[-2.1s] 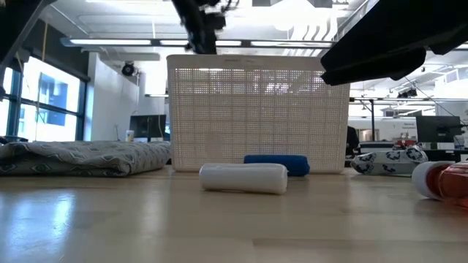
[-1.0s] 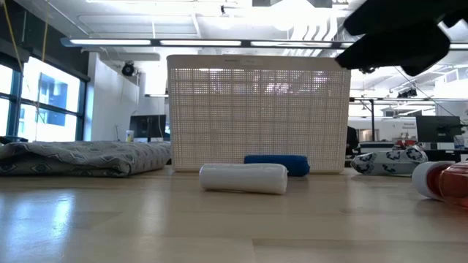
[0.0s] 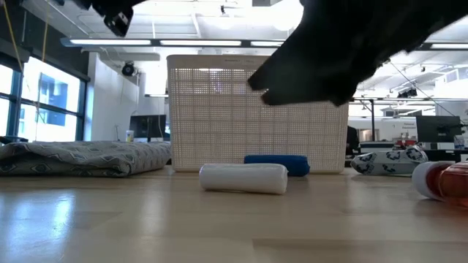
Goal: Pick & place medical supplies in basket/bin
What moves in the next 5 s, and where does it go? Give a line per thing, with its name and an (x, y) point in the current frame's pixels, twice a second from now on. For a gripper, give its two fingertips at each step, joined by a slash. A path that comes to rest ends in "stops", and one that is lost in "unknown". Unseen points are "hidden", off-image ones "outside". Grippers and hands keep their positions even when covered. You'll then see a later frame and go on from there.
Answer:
white gauze roll: (244, 178) (244, 178) (244, 178) (245, 177) (244, 177) (238, 149) (238, 101) (263, 21) hidden hidden hidden
robot's left gripper: outside (142, 10)/outside (140, 12)/outside (143, 18)/(132, 4) (143, 19)/(132, 5) (142, 23)/(131, 10) (141, 27)/(130, 14) (141, 27)/(130, 14) (142, 22)/(131, 9) (147, 24)/(138, 14) (150, 17)/(142, 7)
robot's right gripper: (250, 87)/(259, 102) (237, 151)/(250, 151) (234, 156)/(248, 155) (242, 169)/(254, 163) (246, 187)/(257, 179) (250, 188)/(255, 183) (235, 85)/(238, 87) (272, 27)/(274, 29) (273, 69)/(276, 70) (271, 98)/(273, 98) (265, 126)/(268, 127)

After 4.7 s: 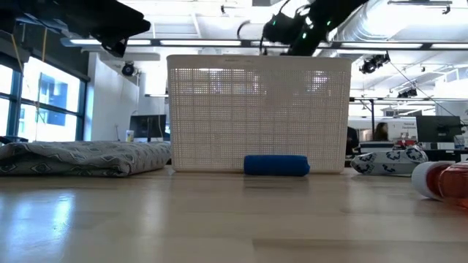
robot's left gripper: (148, 26)/(140, 16) (151, 13)/(143, 2) outside outside outside (153, 3)/outside (153, 4)/outside (153, 4)/outside (152, 6)/outside (153, 3)/outside (151, 19)/(143, 7)
robot's right gripper: (265, 111)/(267, 111) (260, 123)/(262, 124) (253, 129)/(255, 130) (247, 136)/(249, 137) (244, 141)/(247, 142) (244, 134)/(251, 135) (245, 100)/(254, 104) (254, 41)/(264, 51) (279, 25)/(286, 46) (320, 59)/(321, 84) (451, 76)/(416, 115)

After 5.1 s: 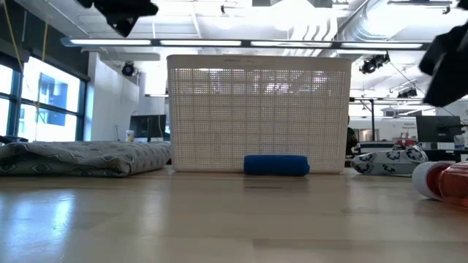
robot's left gripper: (155, 14)/(147, 1) (105, 20)/(95, 4) outside outside outside outside outside outside outside outside outside
robot's right gripper: outside/(432, 105) (387, 24)/(370, 63) (347, 48)/(337, 69) (345, 52)/(335, 72) (357, 51)/(343, 72) (356, 52)/(343, 72) (357, 54)/(344, 73) (357, 54)/(344, 73) stops

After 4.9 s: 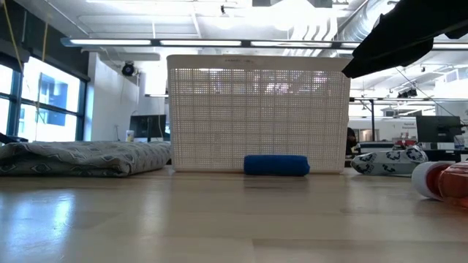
amber pill bottle with white cap: hidden hidden (51, 45) (164, 37) (200, 38) (208, 17) (198, 103) (182, 167) (177, 168) stops
robot's left gripper: outside outside (93, 29)/(58, 19) (164, 32)/(147, 29) (188, 48)/(172, 38) (193, 24)/(177, 4) (194, 15)/outside (184, 41)/(172, 31) (182, 70)/(174, 65) (160, 37)/(148, 28) (157, 39)/(145, 30)
robot's right gripper: (356, 57)/(344, 75) (356, 57)/(344, 75) (367, 55)/(350, 75) outside/(343, 12) outside outside/(290, 4) outside/(250, 12) (247, 32)/(257, 64) (181, 83)/(218, 92) (173, 135)/(213, 136) (166, 165)/(204, 163)

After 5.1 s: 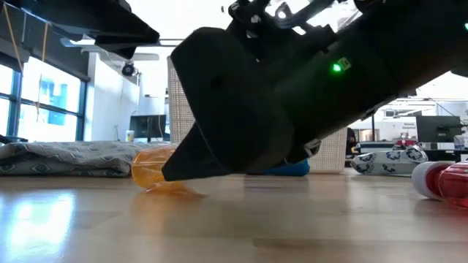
amber pill bottle with white cap: (177, 168) (182, 166) (189, 93) hidden hidden hidden (276, 73) (284, 56) hidden hidden hidden
robot's left gripper: (156, 40)/(144, 31) (153, 49)/(141, 42) (151, 53)/(138, 45) (152, 26)/(139, 17) (150, 2)/outside (150, 16)/(138, 9) (150, 12)/(139, 5) (150, 13)/(139, 6) (150, 10)/(139, 5) (149, 14)/(138, 10) (149, 14)/(138, 10)
robot's right gripper: (168, 170)/(206, 168) (179, 167)/(206, 164) (191, 86)/(213, 92) outside (248, 19)/(257, 23) (270, 77)/(277, 80) (276, 78)/(283, 82) (284, 42)/(292, 48) (270, 104)/(276, 106) (286, 121)/(292, 124) (288, 123)/(293, 127)

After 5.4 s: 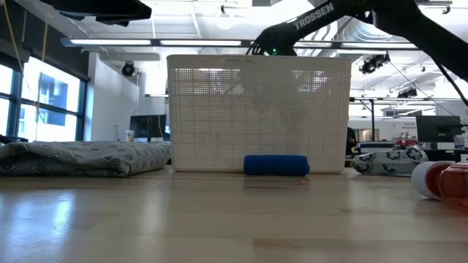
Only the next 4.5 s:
robot's left gripper: (149, 14)/(138, 9) (149, 14)/(138, 10) (148, 18)/(137, 15) (146, 24)/(135, 20) (149, 25)/(138, 21) (149, 19)/(139, 11) (148, 21)/(138, 12) (146, 22)/(135, 13) (145, 26)/(134, 18) (144, 27)/(133, 18)
robot's right gripper: (296, 132)/(301, 136) (293, 131)/(299, 136) (276, 98)/(281, 103) (296, 31)/(303, 38) (360, 24)/(366, 38) (423, 113)/(424, 113) (434, 155)/(443, 144) (421, 173)/(437, 163) (410, 168)/(425, 159) (414, 177)/(424, 172)

